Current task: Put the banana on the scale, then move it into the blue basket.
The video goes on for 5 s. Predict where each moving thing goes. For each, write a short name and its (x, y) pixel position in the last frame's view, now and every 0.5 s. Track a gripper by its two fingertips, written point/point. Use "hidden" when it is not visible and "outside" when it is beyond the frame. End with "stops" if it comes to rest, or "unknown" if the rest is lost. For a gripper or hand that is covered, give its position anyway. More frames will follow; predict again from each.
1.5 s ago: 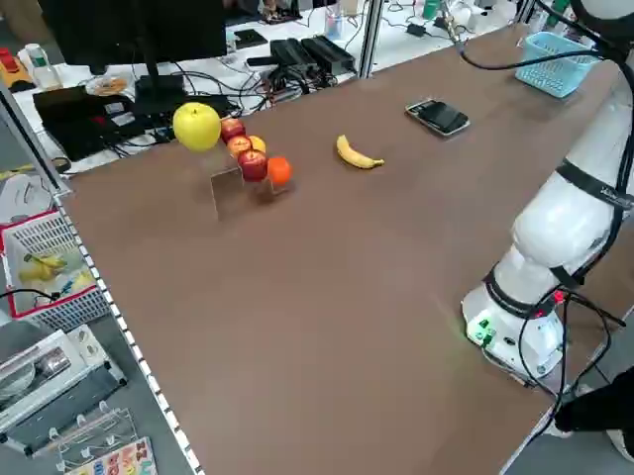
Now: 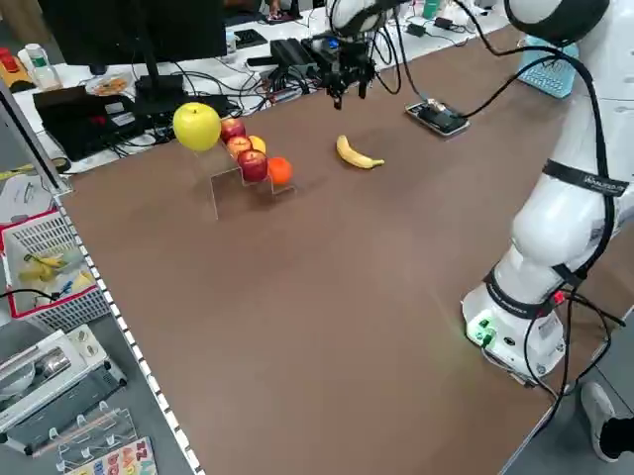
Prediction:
yellow banana: (356, 155) (356, 155) (356, 155) (361, 143) (378, 110) (418, 81) (435, 95) (442, 103) (441, 106) stops
black robot gripper: (339, 109)/(363, 98) (342, 130)/(362, 120) (346, 151)/(361, 141) (352, 150)/(363, 142) (370, 117)/(378, 108) (417, 89)/(422, 79) (437, 105)/(442, 94) (445, 109)/(451, 98) (445, 106)/(452, 95) (436, 96)/(444, 85) (391, 61)/(398, 50)

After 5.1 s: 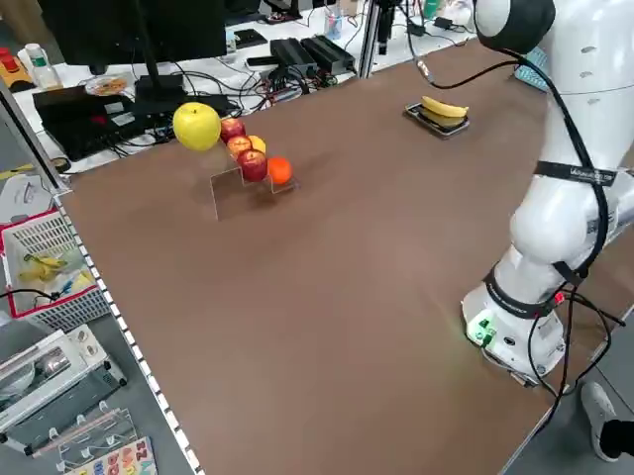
yellow banana: (443, 108) (443, 108) (443, 108) (443, 108) (442, 109) (460, 84) (491, 42) (520, 11) (537, 23) (555, 34) (559, 48)
black robot gripper: (382, 54)/(388, 43) (409, 71)/(415, 61) (436, 88)/(442, 79) (441, 108)/(447, 99) (438, 119)/(445, 106) (456, 95)/(463, 82) (489, 50)/(495, 40) (518, 17)/(524, 8) (535, 27)/(541, 18) (552, 37)/(558, 28) outside

